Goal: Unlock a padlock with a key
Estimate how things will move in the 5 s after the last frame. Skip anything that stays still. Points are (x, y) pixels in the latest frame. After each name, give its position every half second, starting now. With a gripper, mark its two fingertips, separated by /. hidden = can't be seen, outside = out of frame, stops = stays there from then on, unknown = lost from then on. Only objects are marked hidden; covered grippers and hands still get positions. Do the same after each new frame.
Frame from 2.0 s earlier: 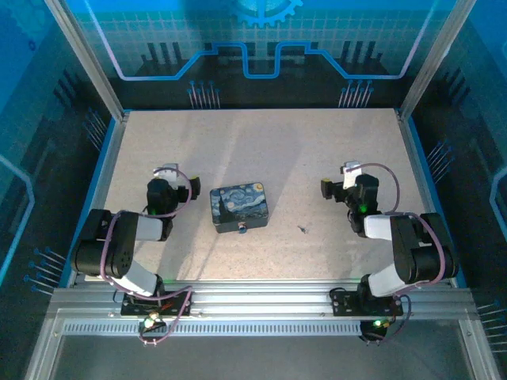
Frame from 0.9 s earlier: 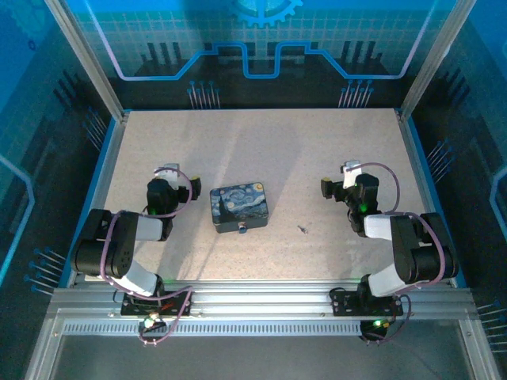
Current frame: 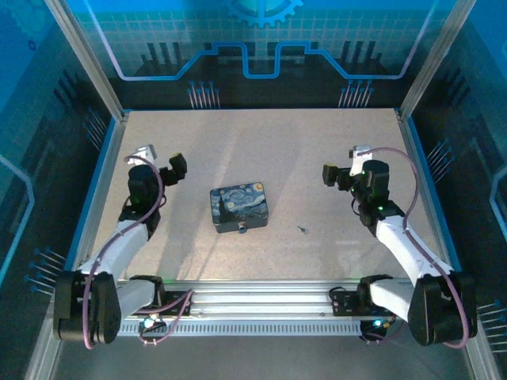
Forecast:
small metal key: (303, 230) (303, 230) hidden hidden hidden hidden (302, 229) (291, 215) (282, 194) (274, 193) (272, 194)
robot's left gripper: (146, 162)/(174, 154) (180, 181)/(203, 172) (203, 190)/(225, 183) (203, 189)/(225, 183) (203, 190)/(225, 184) (203, 190)/(225, 184) (204, 190)/(225, 183) (222, 186)/(238, 177) (256, 186)/(267, 182) (266, 187)/(274, 185) (269, 185)/(270, 185)
robot's right gripper: (334, 162)/(363, 163) (313, 198)/(336, 198) (305, 222)/(321, 221) (305, 227)/(316, 226) (303, 226)/(311, 226) (304, 228)/(311, 228) (305, 226)/(306, 226) (294, 206)/(295, 206) (285, 192)/(286, 192) (278, 191)/(278, 191) (277, 192)/(277, 192)

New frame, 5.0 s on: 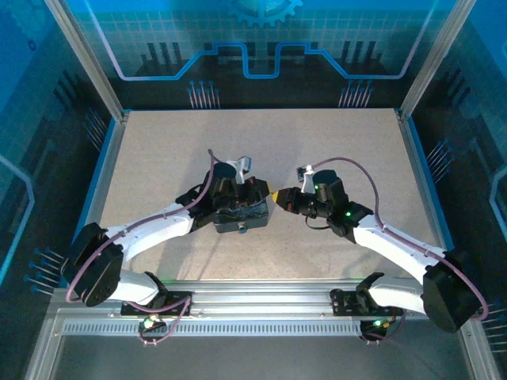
small metal key: (272, 194) (271, 194) (264, 191) (264, 197) (264, 197) (264, 197) (264, 198) (264, 198) (264, 200) (266, 203) (268, 203)
robot's left gripper: (269, 185)/(270, 185) (265, 185)/(266, 185) (260, 181)/(260, 181) (263, 186)/(263, 186) (263, 186)/(263, 186) (263, 186)/(263, 186) (263, 186)/(263, 186) (263, 186)/(263, 187) (256, 182)/(264, 188) (211, 181)/(233, 179) (205, 204)/(228, 197)
robot's right gripper: (277, 192)/(277, 192) (277, 192)/(281, 194) (282, 189)/(290, 187) (269, 197)/(274, 193) (261, 199)/(265, 195) (261, 197)/(264, 194) (263, 195)/(265, 194) (264, 196)/(265, 195) (266, 195)/(266, 195) (271, 200)/(271, 200) (272, 203)/(272, 203)

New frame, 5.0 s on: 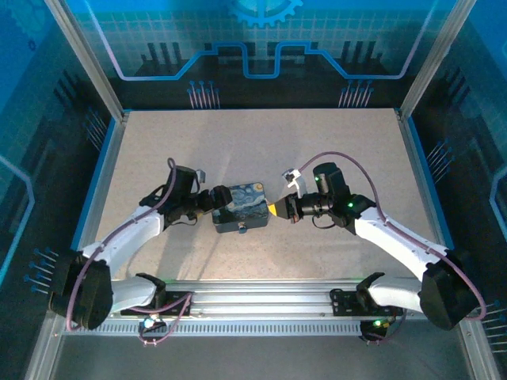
Starry Night tin box: (239, 207) (242, 207) (250, 209) (250, 209) (250, 208) (251, 206) (253, 202) stops
small blue padlock: (242, 230) (243, 229) (243, 229) (243, 229) (243, 229) (244, 227) (244, 222) (243, 218) hidden hidden hidden
robot's left gripper: (205, 204)/(228, 196) (214, 200)/(232, 196) (230, 180)/(246, 179) (221, 170)/(241, 170) (217, 211)/(237, 212) (227, 219)/(246, 218) (230, 209)/(249, 207) (228, 212)/(246, 214) (232, 213)/(247, 218) (235, 214)/(247, 219) (242, 215)/(251, 219)

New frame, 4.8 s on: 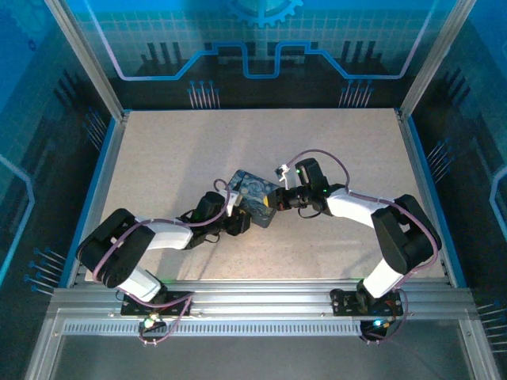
small metal key: (263, 199) (263, 199) (265, 198) (267, 196) (269, 194) (265, 213) (261, 223) (260, 219) stops
robot's left gripper: (240, 214)/(249, 217) (245, 217)/(254, 221) (244, 216)/(253, 218) (245, 216)/(251, 216) (249, 217)/(254, 216) stops
robot's right gripper: (267, 198)/(268, 198) (267, 197)/(268, 197) (267, 197)/(268, 197) (268, 196)/(268, 196) (274, 192)/(274, 192) (272, 218)/(272, 217) (269, 227)/(270, 227) (269, 225)/(270, 225) (270, 219)/(270, 218) (267, 221)/(267, 220) (266, 220)/(266, 220)

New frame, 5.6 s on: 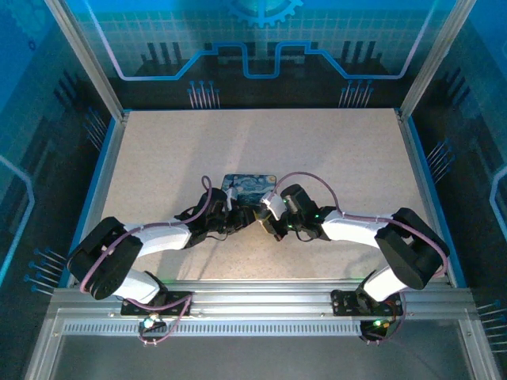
small metal key: (256, 215) (255, 214) (254, 212) (254, 211) (255, 210) (258, 212) (259, 216) (257, 218) (255, 221) (253, 223) (253, 226)
robot's left gripper: (252, 217)/(256, 215) (252, 216)/(256, 214) (252, 215)/(255, 213) (252, 213)/(255, 211) (252, 212)/(255, 210) (255, 214)/(259, 211) (253, 215)/(261, 210) (244, 216)/(257, 209) (236, 221)/(247, 213) (237, 221)/(246, 213) (242, 222)/(249, 215)
robot's right gripper: (266, 219)/(266, 219) (264, 218)/(265, 218) (263, 216)/(263, 216) (260, 213)/(261, 213) (260, 212)/(260, 212) (264, 215)/(264, 215) (263, 216)/(263, 215) (261, 217)/(261, 217) (260, 221)/(261, 221) (257, 222)/(258, 222) (256, 224)/(256, 224)

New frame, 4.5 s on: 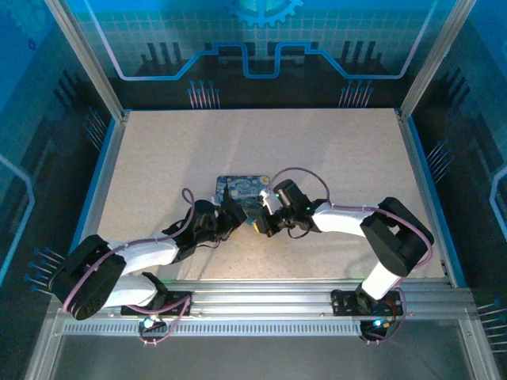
robot's left gripper: (237, 221)/(246, 213) (242, 222)/(249, 215) (243, 220)/(248, 214) (244, 218)/(246, 215) stops
robot's right gripper: (257, 222)/(258, 222) (256, 224)/(256, 224) (252, 224)/(253, 224) (250, 223)/(250, 223) (250, 222)/(255, 222) (260, 218)/(269, 214) (260, 231)/(269, 217) (257, 231)/(265, 216) (252, 228)/(257, 218) stops

